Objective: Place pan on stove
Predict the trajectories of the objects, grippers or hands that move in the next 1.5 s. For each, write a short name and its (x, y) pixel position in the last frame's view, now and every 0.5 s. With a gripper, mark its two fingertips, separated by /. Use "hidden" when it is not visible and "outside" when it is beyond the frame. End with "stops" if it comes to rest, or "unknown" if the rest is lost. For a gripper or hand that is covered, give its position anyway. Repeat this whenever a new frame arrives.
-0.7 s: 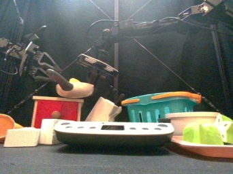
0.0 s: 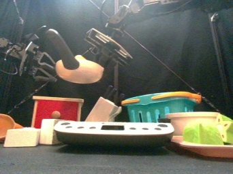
beige toy pan with dark handle: (77, 68) (98, 84) (113, 97) (118, 105)
yellow toy food: (81, 62) (103, 77) (121, 92) (126, 102)
right gripper: (96, 72)/(100, 74) (118, 85)/(122, 87) (131, 98)/(136, 100) (132, 104)/(144, 106)

